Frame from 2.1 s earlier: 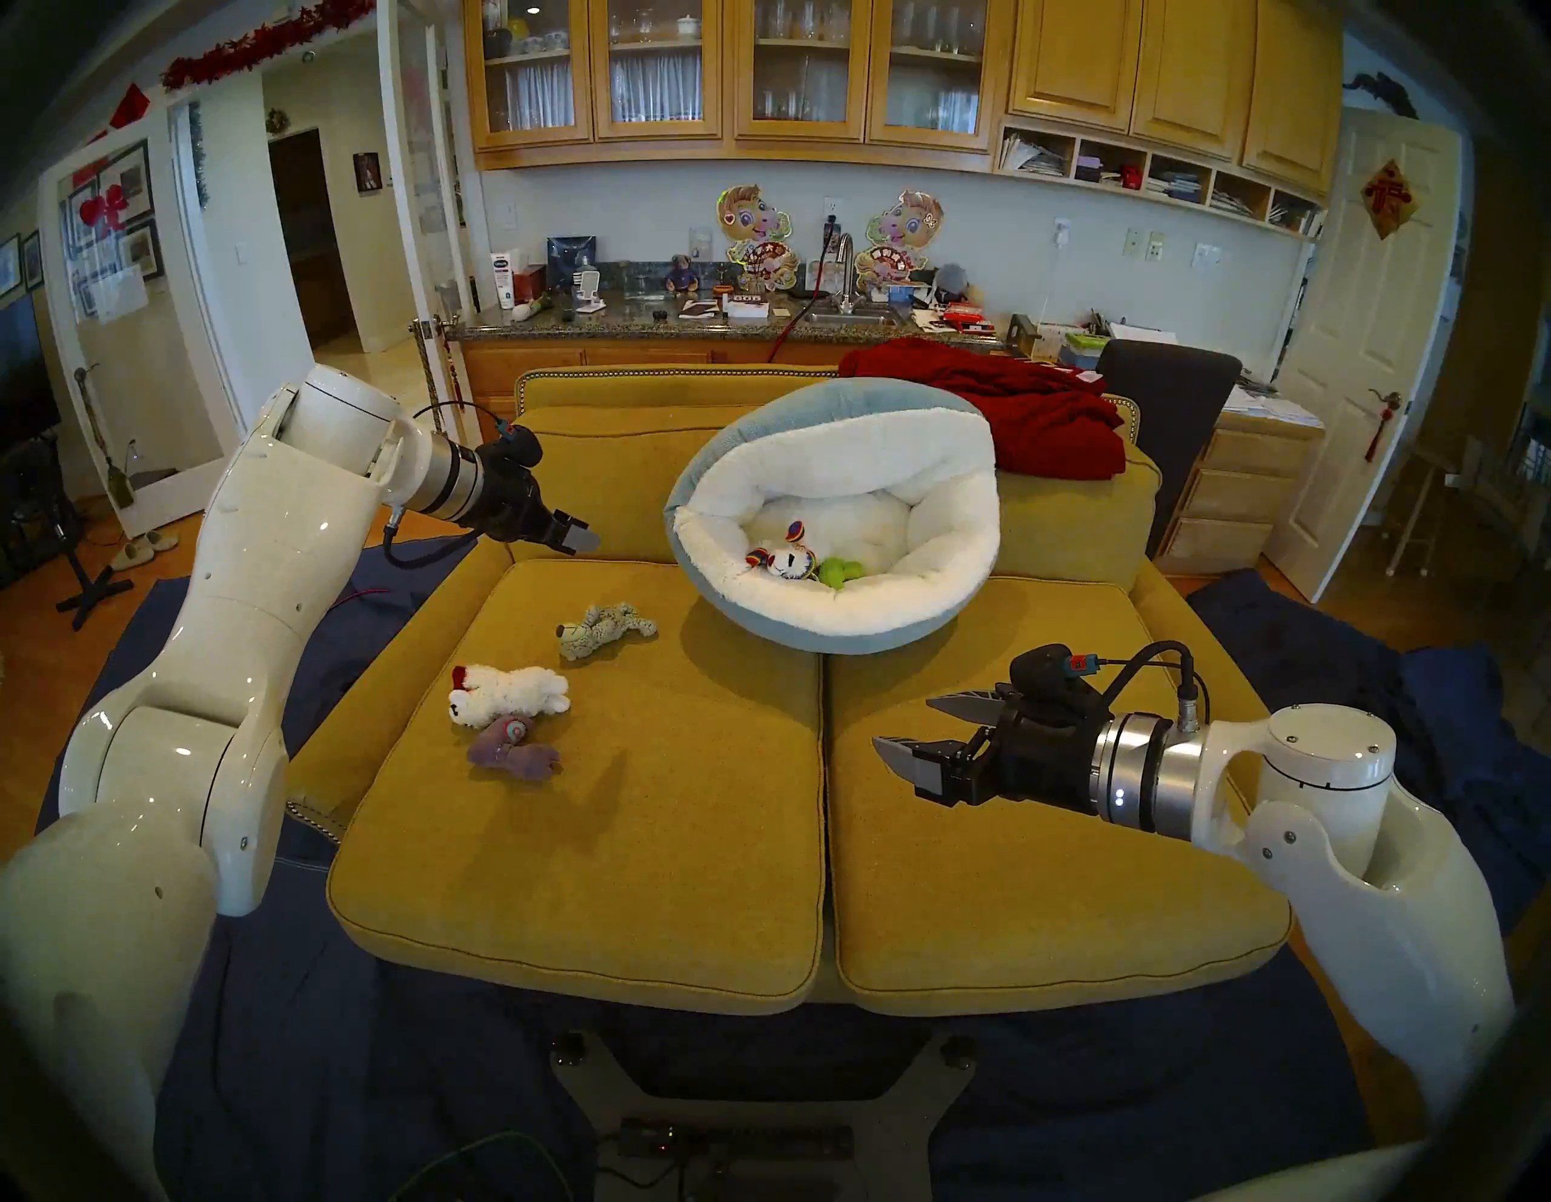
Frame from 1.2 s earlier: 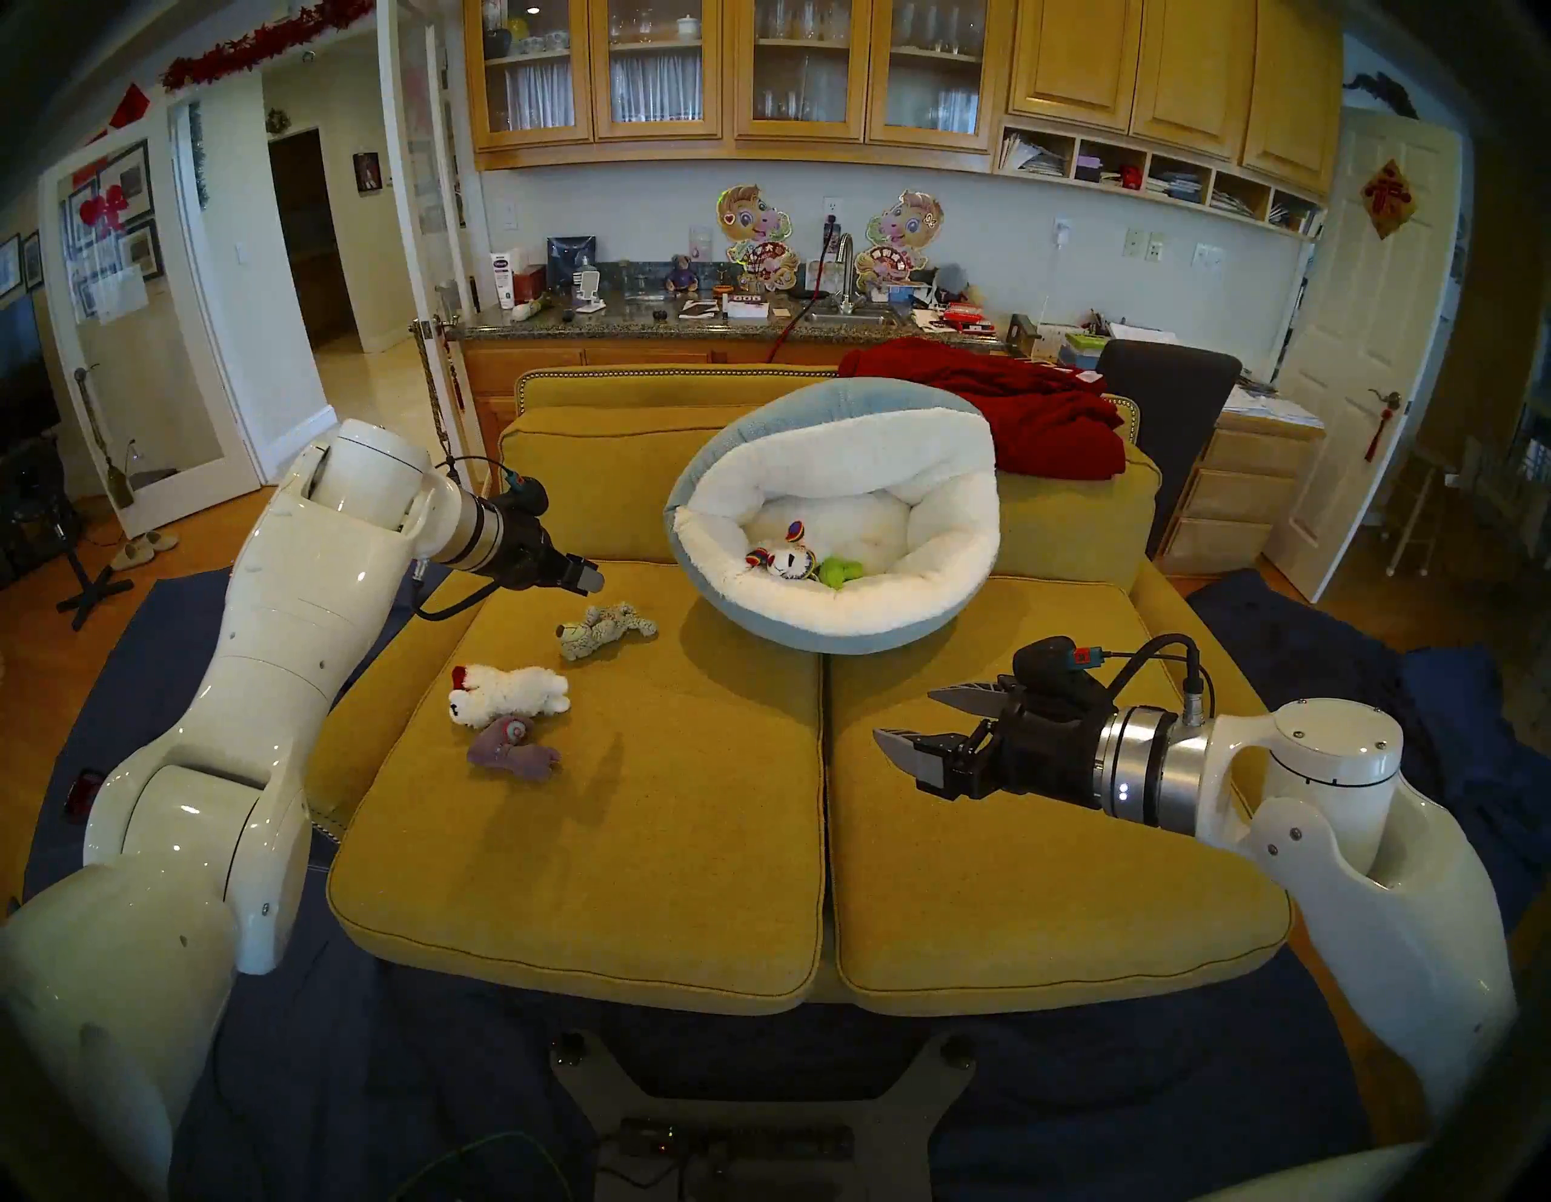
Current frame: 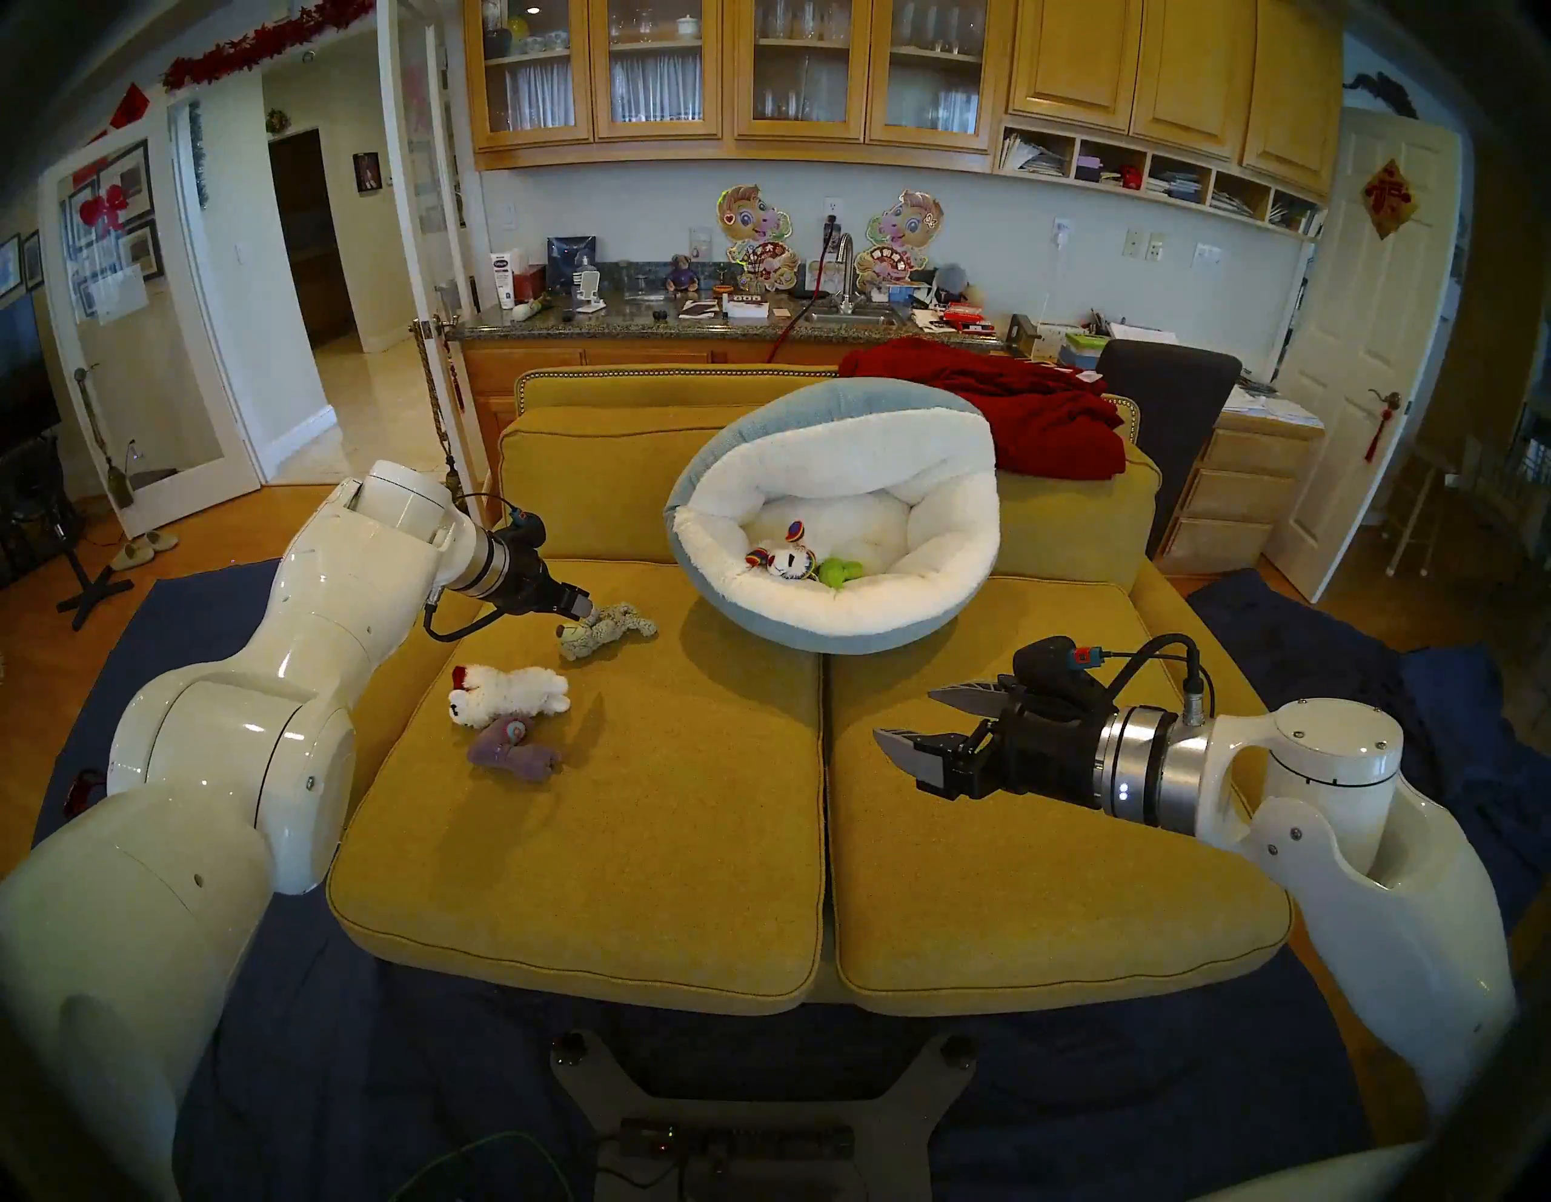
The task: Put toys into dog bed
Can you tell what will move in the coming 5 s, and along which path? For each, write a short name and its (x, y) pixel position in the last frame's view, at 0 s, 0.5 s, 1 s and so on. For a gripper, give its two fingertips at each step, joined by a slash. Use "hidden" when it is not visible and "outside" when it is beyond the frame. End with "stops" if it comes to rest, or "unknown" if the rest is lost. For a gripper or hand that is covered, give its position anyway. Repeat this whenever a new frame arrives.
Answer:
olive green plush toy: (603, 630) (603, 630) (603, 630) (603, 630) (603, 630) (603, 630) (605, 632) (628, 601) (655, 562) (700, 516) (764, 489)
robot's left gripper: (527, 586)/(573, 602) (533, 595)/(579, 611) (529, 598)/(576, 614) (527, 605)/(574, 621) (528, 614)/(575, 630) (539, 622)/(566, 631) (542, 627)/(558, 633) (552, 626)/(553, 627) (617, 550)/(619, 550) (661, 455)/(663, 456) (721, 426)/(722, 428)

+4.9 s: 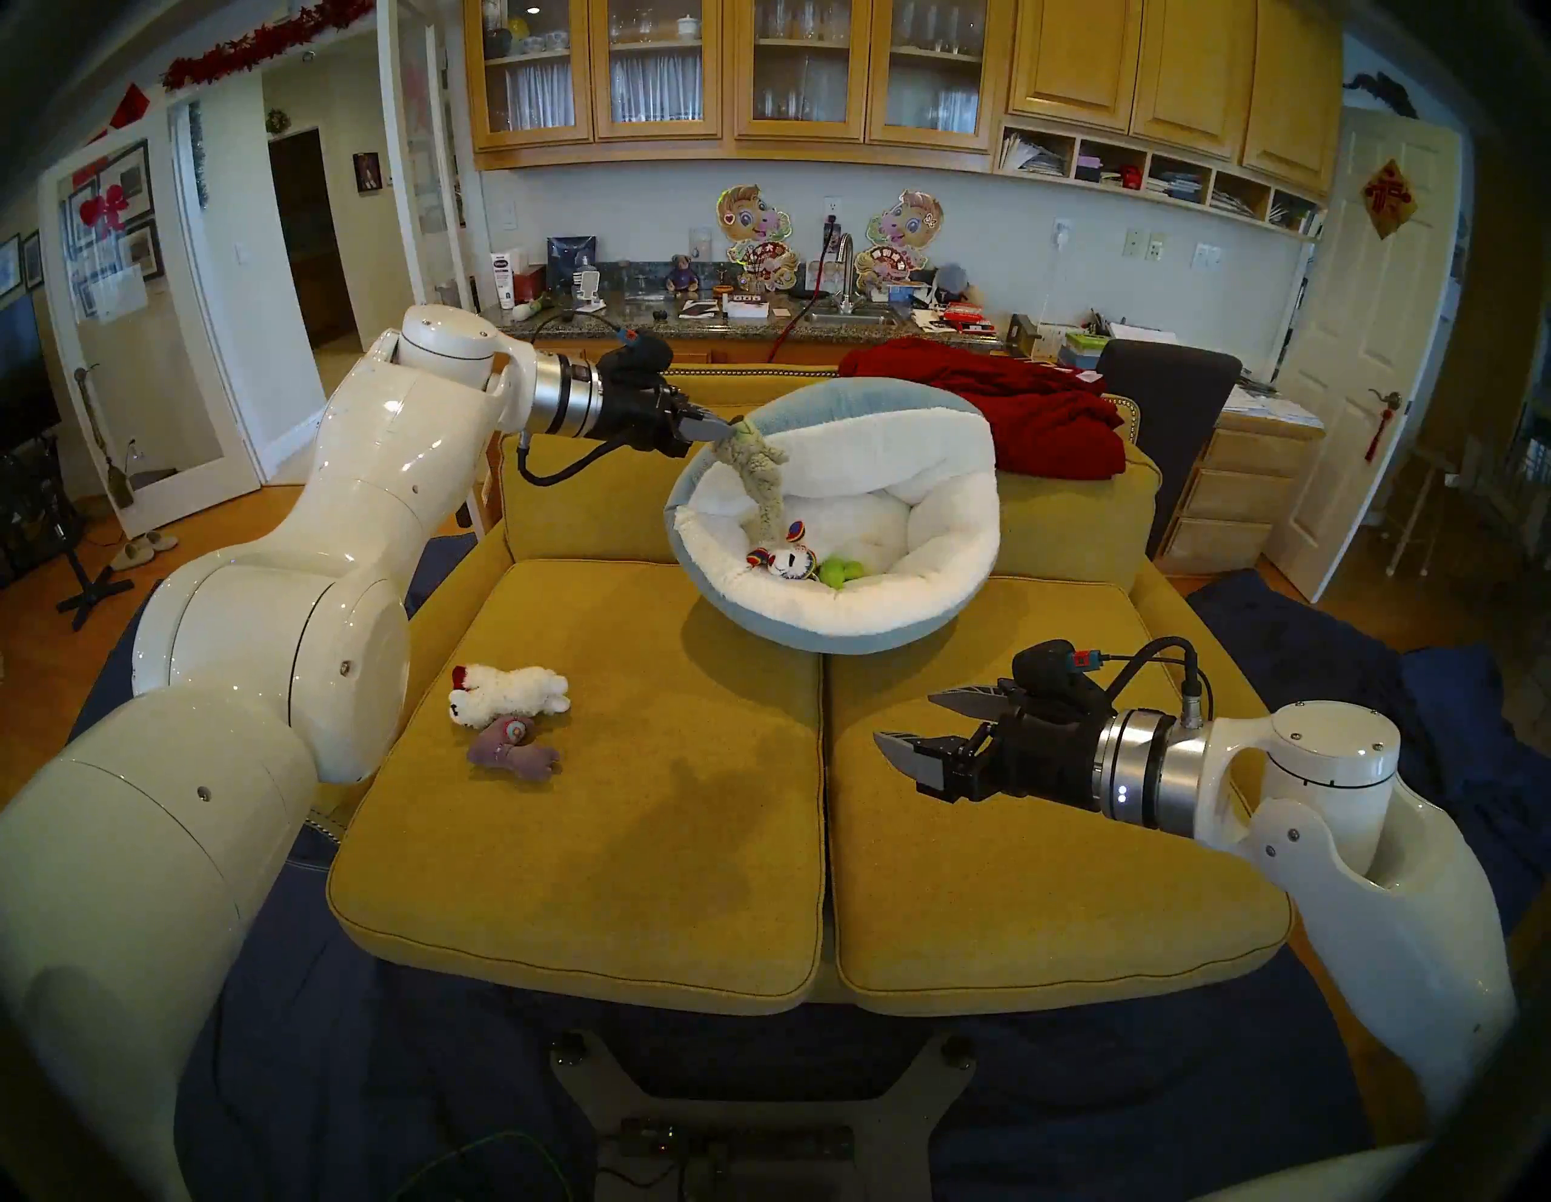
olive green plush toy: (756, 473) (795, 557) (769, 551) (765, 548) (768, 546) (770, 543) (771, 549) (785, 532) (778, 528) stops
robot's left gripper: (707, 419)/(708, 420) (749, 497)/(751, 498) (725, 503)/(727, 504) (720, 474)/(722, 474) (743, 467)/(745, 468) (759, 497)/(761, 498) (751, 514)/(760, 520) (733, 467)/(777, 491) (754, 437)/(794, 457) (753, 460)/(789, 476) (725, 479)/(756, 497)

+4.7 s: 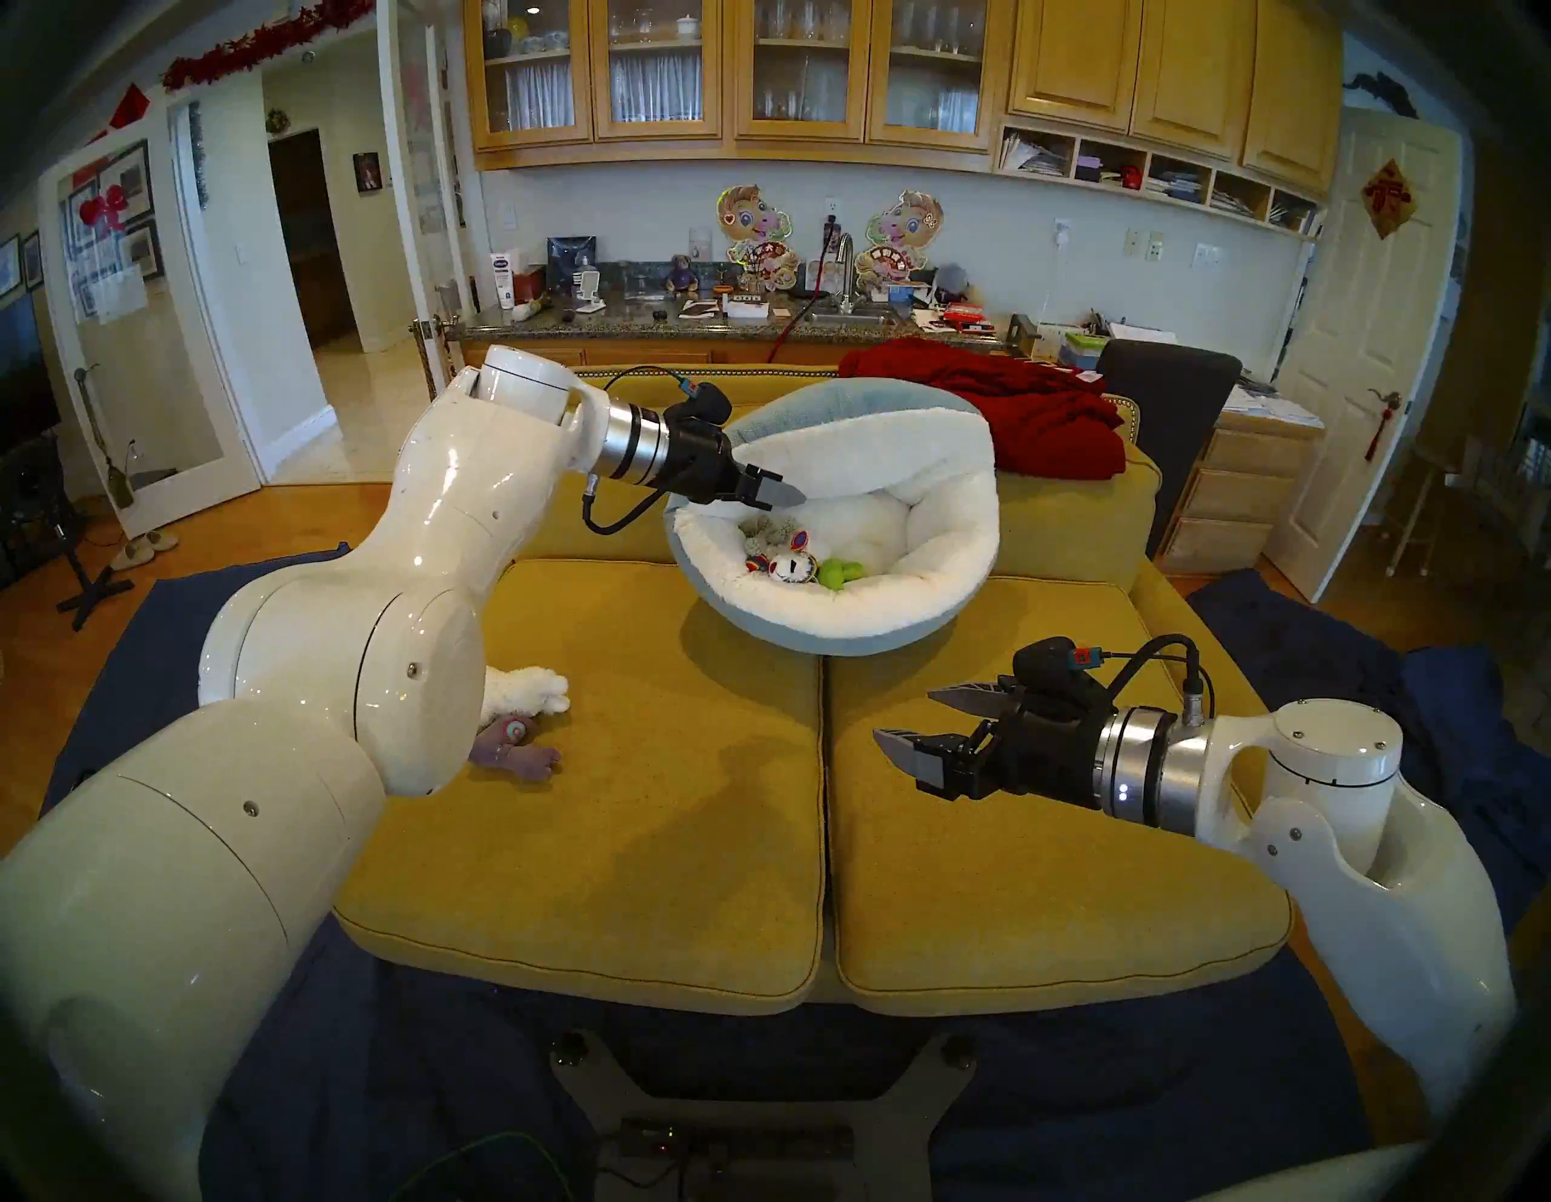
robot's left gripper: (741, 472)/(775, 488) (714, 484)/(745, 503) (660, 517)/(693, 537) (585, 516)/(620, 537) (532, 512)/(569, 536) (483, 553)/(522, 579) (472, 615)/(510, 644) (480, 661)/(517, 697) (473, 655)/(509, 697) (438, 634)/(481, 676) (416, 658)/(462, 700)

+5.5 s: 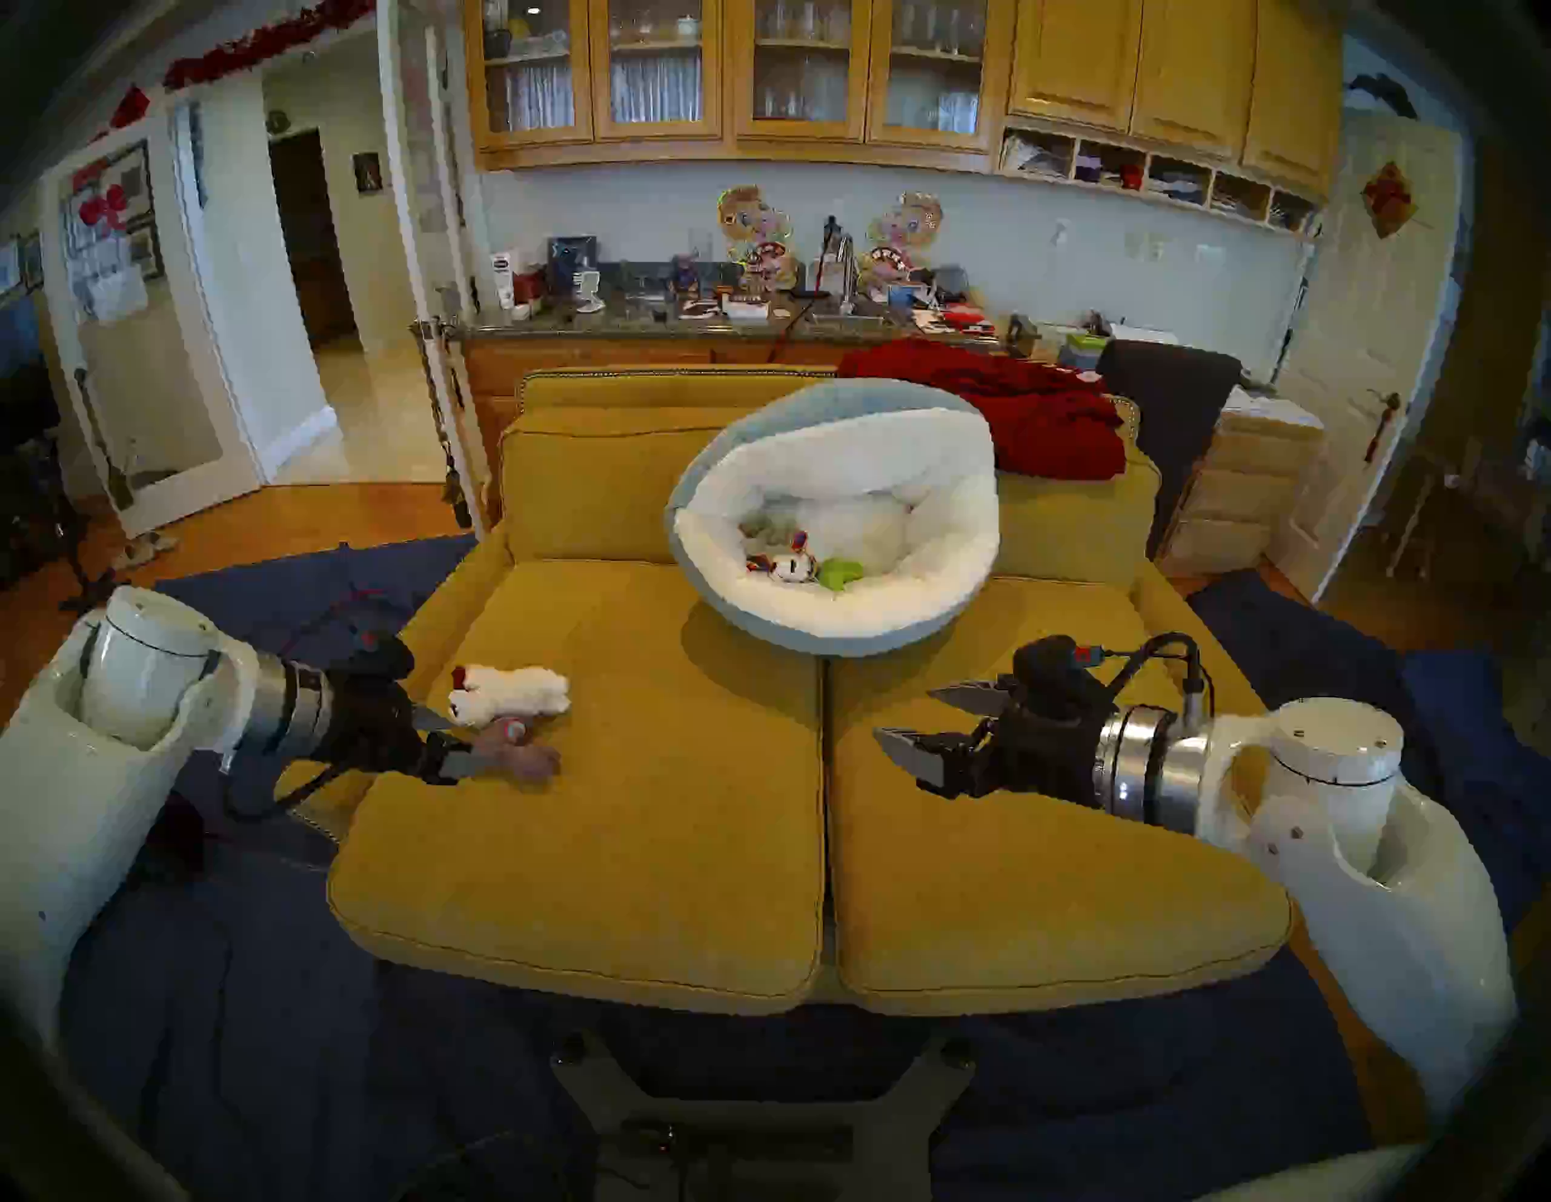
robot's left gripper: (420, 717)/(462, 750) (404, 706)/(448, 734) (411, 692)/(458, 716) (418, 671)/(467, 689) (434, 656)/(485, 669) (444, 654)/(495, 665) (443, 651)/(495, 660) (444, 645)/(495, 656) (450, 661)/(498, 675) (462, 677)/(506, 697) (494, 675)/(497, 677)

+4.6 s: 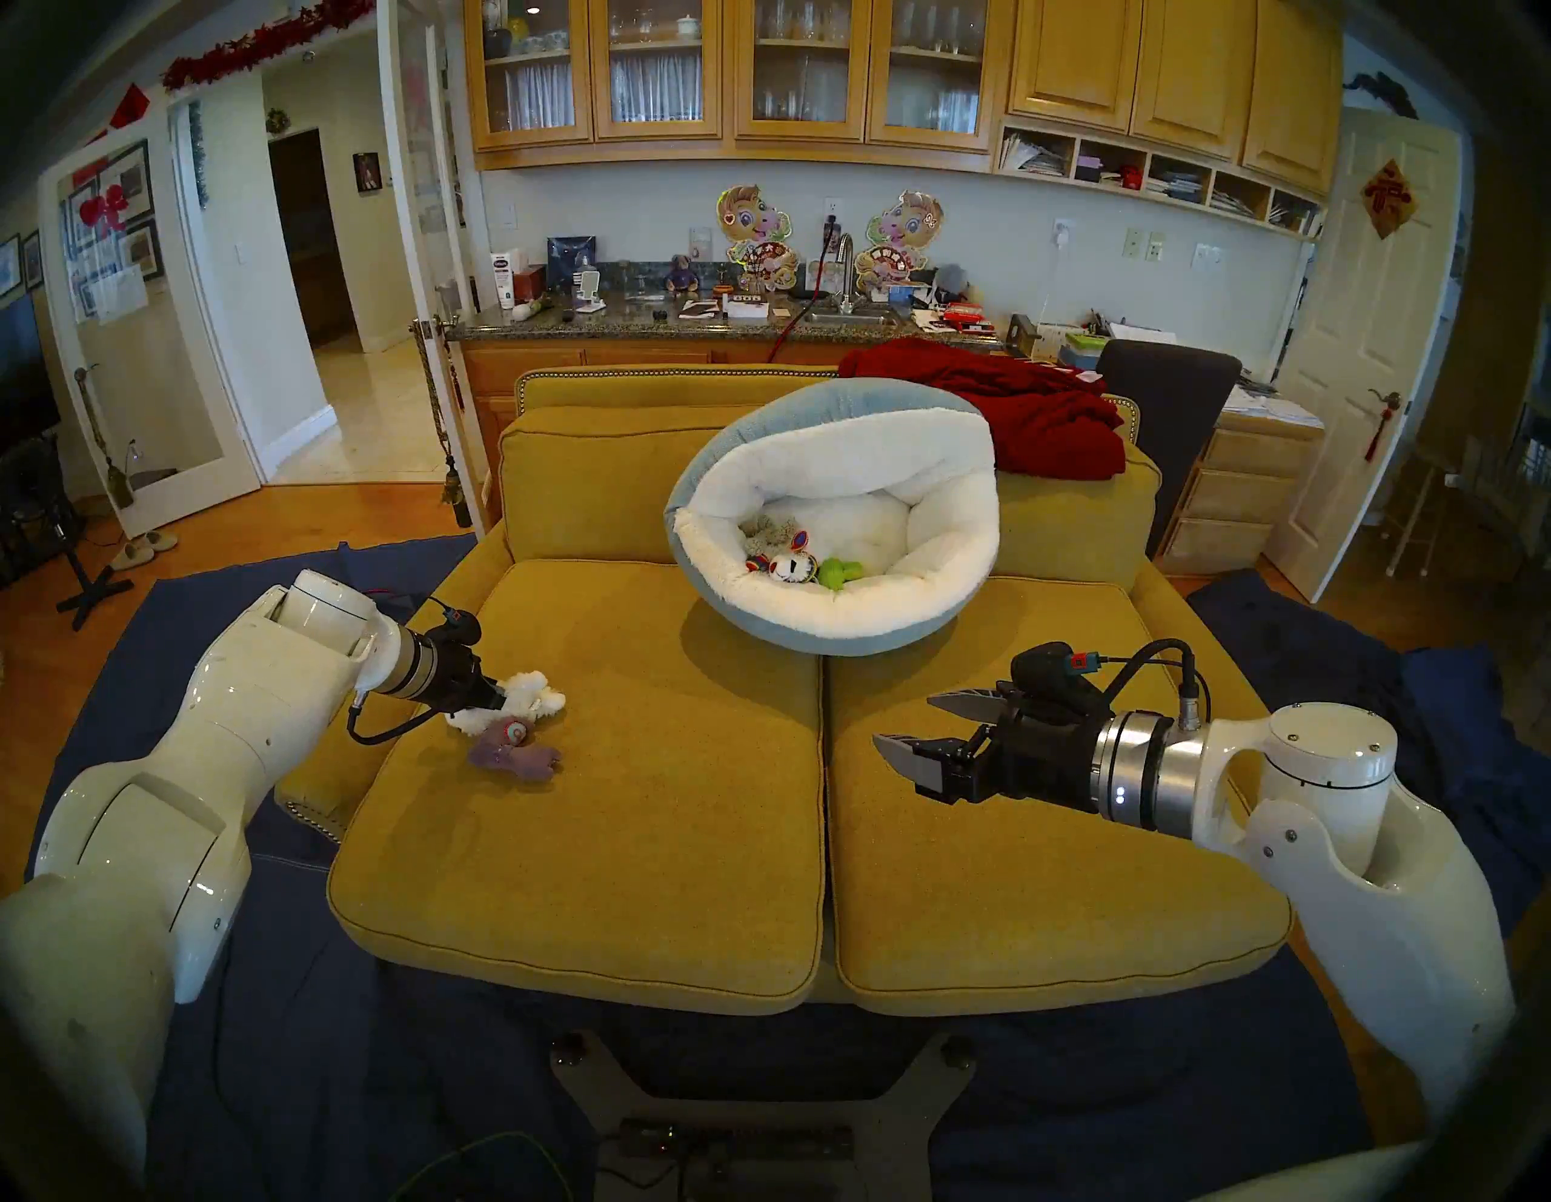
white lamb plush toy: (507, 700) (535, 678) (585, 633) (654, 620) (725, 607) (784, 586) (822, 581) (848, 569) (856, 547) (840, 549) (831, 559)
robot's left gripper: (468, 680)/(502, 696) (504, 664)/(507, 666) (555, 606)/(558, 607) (623, 593)/(625, 594) (701, 583)/(703, 585) (768, 554)/(771, 556) (796, 555)/(799, 557) (833, 542)/(837, 543) (837, 517)/(841, 518) (817, 517)/(821, 519) (803, 513)/(815, 518)

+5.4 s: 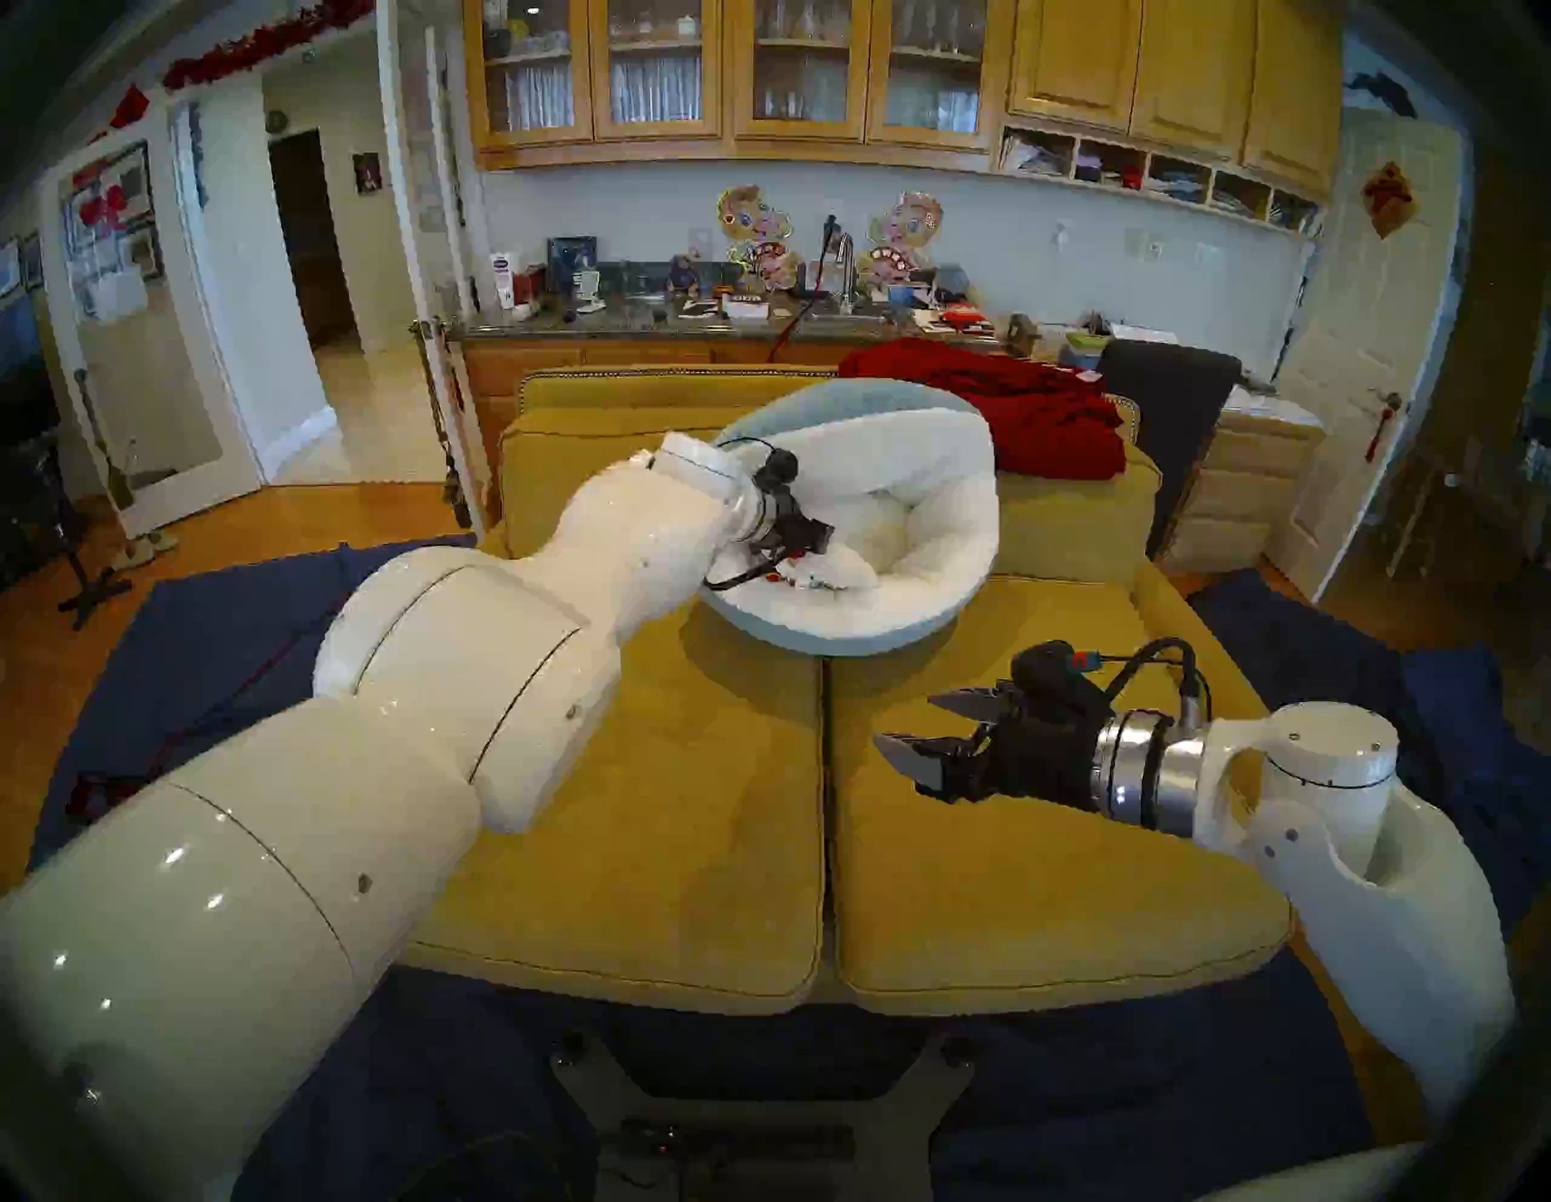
white lamb plush toy: (824, 567) (803, 571) (792, 585) (804, 587) (827, 576) (851, 564) (872, 554) (872, 564) stops
robot's left gripper: (766, 507)/(816, 530) (732, 536)/(779, 551) (742, 566)/(746, 568) (765, 553)/(766, 554) (820, 510)/(821, 511) (817, 539)/(818, 540) (848, 513)/(850, 514) (837, 514)/(839, 515) (805, 497)/(856, 518) (770, 510)/(817, 528) (684, 574)/(727, 588)

